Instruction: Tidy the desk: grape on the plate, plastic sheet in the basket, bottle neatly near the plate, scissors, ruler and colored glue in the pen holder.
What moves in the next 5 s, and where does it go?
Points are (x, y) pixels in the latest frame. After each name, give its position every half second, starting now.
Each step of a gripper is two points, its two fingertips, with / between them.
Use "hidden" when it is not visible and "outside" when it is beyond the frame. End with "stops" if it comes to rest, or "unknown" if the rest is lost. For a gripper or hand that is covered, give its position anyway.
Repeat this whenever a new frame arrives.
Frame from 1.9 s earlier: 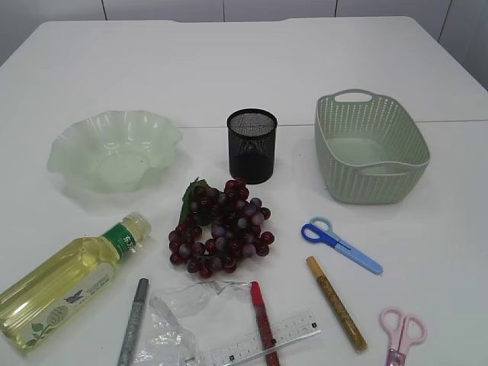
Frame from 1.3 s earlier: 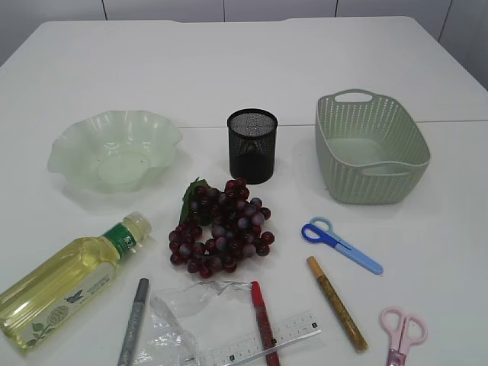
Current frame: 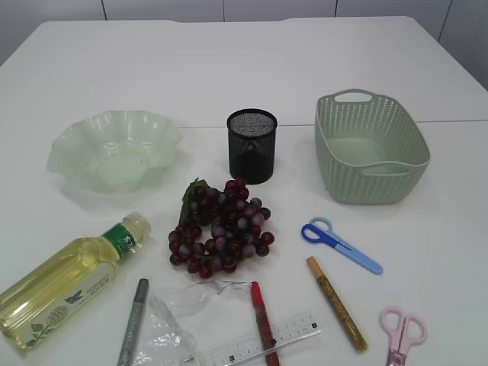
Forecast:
robot's left gripper: outside outside outside (167, 170)/(190, 173) (217, 180)/(243, 175) (213, 192)/(238, 178) (211, 228)/(251, 209) (222, 229)/(258, 209) (231, 226)/(253, 214) (241, 220)/(242, 219) (239, 200)/(239, 200)
robot's right gripper: outside outside outside (478, 235)/outside (479, 242)/outside stops

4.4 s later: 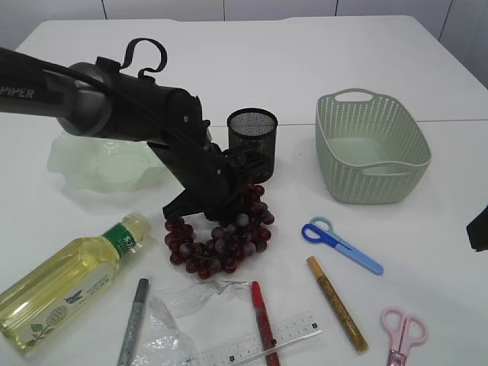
bunch of dark red grapes: (222, 228) (221, 224) (219, 193) (215, 148) (197, 92) (91, 59) (88, 87) (95, 120) (103, 154) stops
robot's left gripper: (241, 221)/(242, 220) (240, 204)/(240, 204) (232, 165)/(232, 165) (224, 126)/(224, 126) (195, 59)/(195, 59) (93, 16)/(93, 16) (83, 46)/(83, 46) (97, 110)/(101, 109) (83, 125)/(113, 114) (51, 71)/(86, 65) (24, 121)/(56, 125)
robot's right gripper: (476, 242)/outside (476, 242)/outside (476, 242)/outside (476, 241)/outside (476, 241)/outside (476, 241)/outside (474, 236)/outside (473, 233)/outside (473, 233)/outside (473, 234)/outside (441, 237)/(485, 233)

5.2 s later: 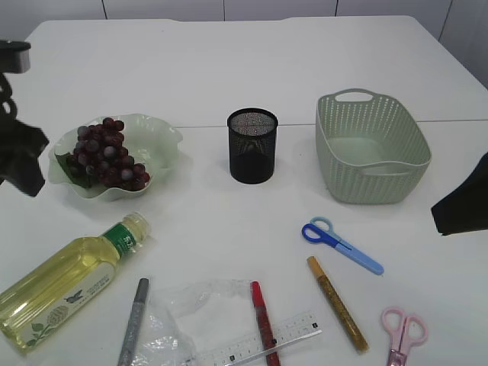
clear crumpled plastic sheet: (183, 323) (183, 323) (183, 323) (183, 323) (183, 323) (177, 321) (164, 314) (165, 300) (160, 288) (163, 290) (161, 292)
robot's left gripper: (10, 176)/(42, 181) outside outside outside outside outside outside outside outside outside outside
robot's right gripper: (440, 224)/(484, 220) (385, 212)/(425, 194) (259, 243)/(279, 205) (202, 303)/(211, 256) (199, 317)/(207, 273) (194, 303)/(198, 286) (190, 281)/(192, 274) (198, 248)/(199, 244) (180, 268)/(194, 229) (146, 308)/(162, 262) (138, 324)/(156, 274)

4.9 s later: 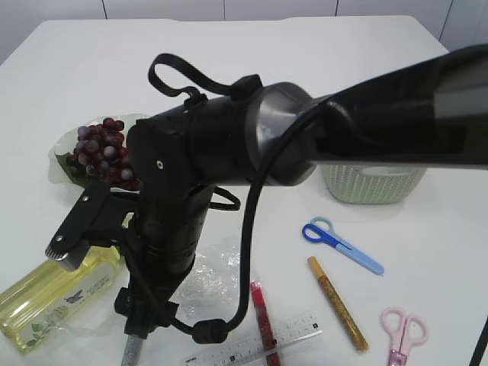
clear crumpled plastic sheet: (163, 291) (155, 296) (134, 299) (145, 267) (187, 202) (307, 98) (349, 77) (344, 110) (356, 116) (360, 122) (354, 124)
robot's right gripper: (140, 325)/(157, 274) (147, 319)/(156, 295) (151, 307)/(151, 307) (161, 287)/(161, 287) (213, 207)/(213, 207) (328, 109)/(328, 109) (359, 98)/(359, 98) (350, 129)/(350, 129) (366, 145)/(366, 145) (358, 147)/(371, 155) (355, 119)/(377, 133)

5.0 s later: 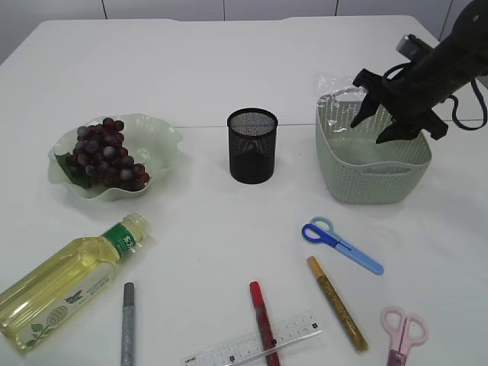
robot's left gripper: outside outside outside outside outside/(7, 228) (4, 241)/(39, 259) (20, 255)/(51, 283) (28, 264)/(59, 292) (39, 281)/(69, 307) (42, 291)/(70, 315) (44, 292)/(67, 311)
robot's right gripper: (354, 124)/(377, 138) (378, 84)/(405, 94) (441, 87)/(476, 89) (471, 173)/outside (486, 236)/outside outside outside outside stops

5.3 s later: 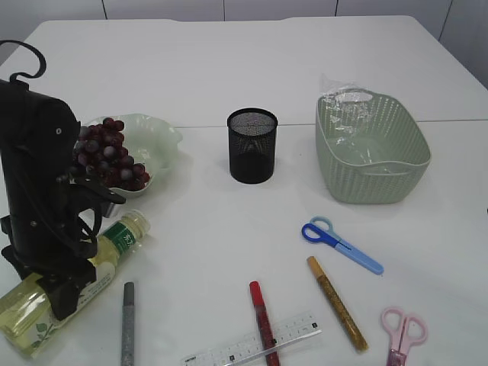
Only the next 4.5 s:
bottle of yellow tea: (70, 284) (70, 283) (71, 250) (61, 214) (46, 175) (74, 164) (102, 153) (120, 163) (126, 200) (135, 186)
robot's left gripper: (44, 292)/(67, 311) (45, 291)/(67, 309) (48, 261)/(70, 279) (47, 231)/(74, 245) (45, 198)/(75, 209) (86, 148)/(115, 156) (128, 164)/(153, 173) (128, 182)/(151, 192) (128, 213)/(151, 223) (141, 201)/(162, 211)

